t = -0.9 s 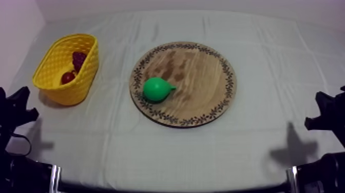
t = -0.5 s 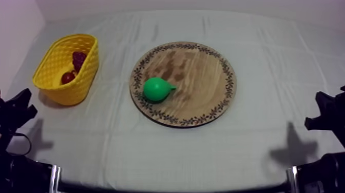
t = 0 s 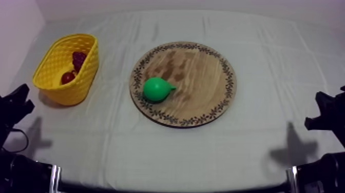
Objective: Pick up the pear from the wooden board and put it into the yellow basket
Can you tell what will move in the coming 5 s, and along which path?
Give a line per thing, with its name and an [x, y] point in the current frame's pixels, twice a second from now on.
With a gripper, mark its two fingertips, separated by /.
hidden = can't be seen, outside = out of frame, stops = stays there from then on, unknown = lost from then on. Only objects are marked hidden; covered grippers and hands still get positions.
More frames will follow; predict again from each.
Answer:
robot's left gripper: [28, 90]/[28, 90] [21, 64]/[21, 64] [21, 16]/[21, 16] outside [106, 17]/[106, 17] [134, 44]/[134, 44] [146, 56]/[146, 57] [128, 57]/[154, 77] [125, 61]/[153, 86] [134, 71]/[159, 95] [143, 76]/[166, 99]

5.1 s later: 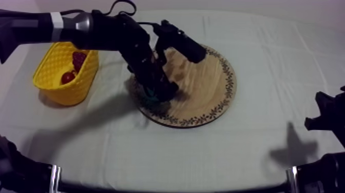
green pear: [157, 90] [156, 89] [155, 85] [146, 67] [106, 45] [74, 42] [67, 51] [63, 57] [72, 56] [81, 54] [85, 53]
robot's left gripper: [145, 76]/[167, 99] [146, 80]/[169, 102] [151, 79]/[167, 93] [142, 59]/[162, 71] [98, 39]/[119, 46] [67, 41]/[89, 42] [55, 50]/[75, 50] [47, 53]/[74, 53] [40, 47]/[67, 44] [36, 42]/[38, 42] [23, 69]/[23, 69]

